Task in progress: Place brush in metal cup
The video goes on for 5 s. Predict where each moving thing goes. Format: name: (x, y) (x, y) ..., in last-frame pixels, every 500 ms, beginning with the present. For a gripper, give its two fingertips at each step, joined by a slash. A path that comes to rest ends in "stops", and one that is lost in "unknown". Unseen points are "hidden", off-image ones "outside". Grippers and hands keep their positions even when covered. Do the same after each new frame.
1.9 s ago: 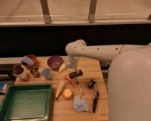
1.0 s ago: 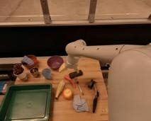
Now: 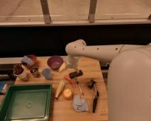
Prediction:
black-handled brush: (95, 95) (95, 95) (95, 95) (95, 95) (95, 95) (95, 95) (95, 97) (98, 100) (98, 100) (98, 100) (97, 99)
robot's right gripper: (61, 73)/(76, 72) (68, 73)/(83, 72) (79, 75)/(95, 76) (78, 75)/(94, 76) (83, 80)/(98, 81) (91, 86)/(106, 89) (91, 88)/(106, 92) (90, 87)/(106, 91) (88, 88)/(104, 92) (90, 91)/(105, 95) (94, 94)/(100, 96)

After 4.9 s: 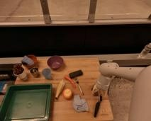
black-handled brush: (98, 100) (93, 97) (92, 96) (94, 89) (93, 81) (85, 73) (78, 68) (74, 68) (69, 69) (63, 68) (56, 67)
crumpled grey-blue cloth: (80, 104) (77, 100) stops
robot's right gripper: (93, 94)/(101, 96) (96, 95)/(97, 95) (95, 94)/(96, 95) (97, 88)/(98, 89) (96, 79)/(98, 80) (88, 70)/(89, 70) (79, 65)/(80, 65) (79, 65)/(81, 65) (73, 66)/(75, 66) (64, 67)/(65, 66) (55, 64)/(56, 64)

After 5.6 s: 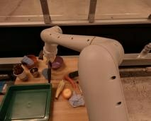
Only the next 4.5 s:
black-handled brush: (47, 66) (45, 67) (42, 68) (39, 69) (36, 71) (35, 73) (35, 74) (36, 74) (36, 76) (36, 77)
robot's right gripper: (48, 64)/(49, 63) (47, 65)/(49, 64) (42, 66)/(44, 65) (38, 68)/(39, 67) (35, 71)/(36, 70) (34, 74)/(35, 73) (35, 74)/(36, 73) (34, 75)/(40, 72) (30, 76)/(43, 70) (29, 75)/(42, 68)

